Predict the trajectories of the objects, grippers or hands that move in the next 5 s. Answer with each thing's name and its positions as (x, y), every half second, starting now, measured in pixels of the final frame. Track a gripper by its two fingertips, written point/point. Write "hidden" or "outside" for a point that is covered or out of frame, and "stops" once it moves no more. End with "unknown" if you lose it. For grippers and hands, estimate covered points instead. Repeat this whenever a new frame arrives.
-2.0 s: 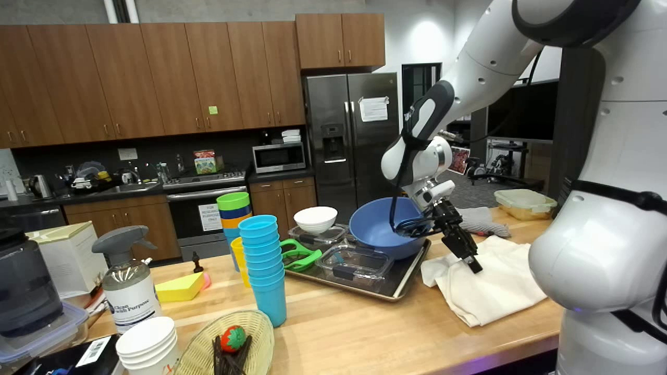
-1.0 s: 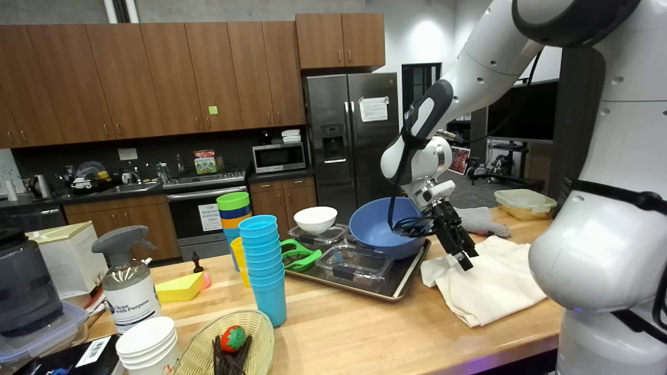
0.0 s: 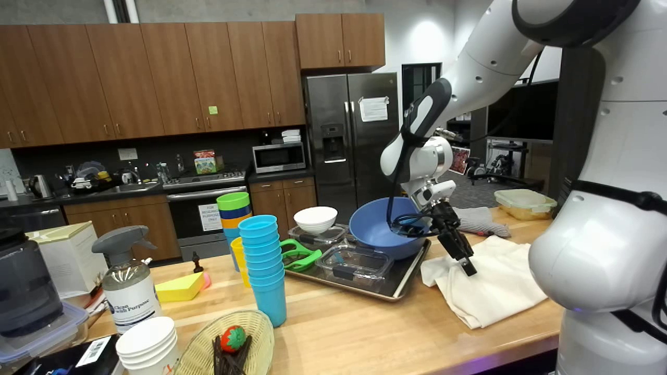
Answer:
white cloth: (492, 281) (492, 282) (498, 266) (506, 259) (503, 263) (498, 263) stops
gray oven mitt: (479, 221) (479, 221) (489, 219) (496, 217) (493, 217) (490, 218) (488, 218) stops
gripper: (474, 276)/(478, 275) (478, 275)/(479, 275) (484, 264)/(485, 264) (500, 252)/(501, 251) (494, 258)/(495, 258) (476, 264)/(476, 263) (470, 258)/(470, 257) (469, 261)/(469, 260) (466, 270)/(467, 269) (464, 273)/(464, 272) (460, 271)/(461, 270)

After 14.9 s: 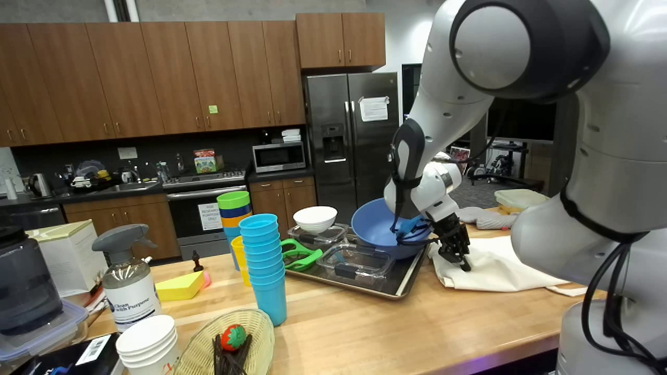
white cloth: (499, 264) (499, 264) (499, 262) (498, 258) (498, 257) (498, 259) (502, 267) (500, 277) (498, 281) (498, 280) (499, 270)
gripper: (468, 271)/(471, 265) (468, 271)/(471, 265) (467, 267)/(467, 267) (466, 262)/(466, 261) (466, 261)/(466, 260) (466, 264)/(466, 264) (470, 272)/(471, 271) (458, 279)/(458, 278) (440, 278)/(441, 278) (443, 279)/(444, 278) (451, 272)/(451, 271)

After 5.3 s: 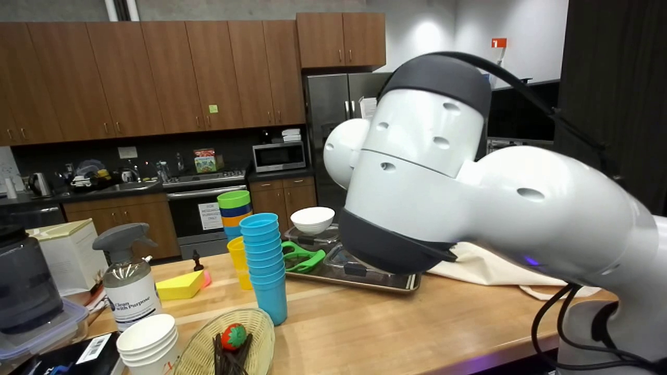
white cloth: (499, 261) (500, 251) (500, 246) (498, 244) (494, 242) (490, 242) (488, 244) (488, 244) (488, 244) hidden hidden
gripper: (453, 263)/(454, 262) (460, 254)/(461, 254) (476, 249)/(477, 248) (477, 241)/(477, 240) (455, 241)/(455, 240) (438, 245)/(438, 245) (437, 250)/(437, 249) (439, 250)/(440, 249) (438, 248)/(438, 247) (433, 249)/(434, 249) (429, 249)/(430, 249)

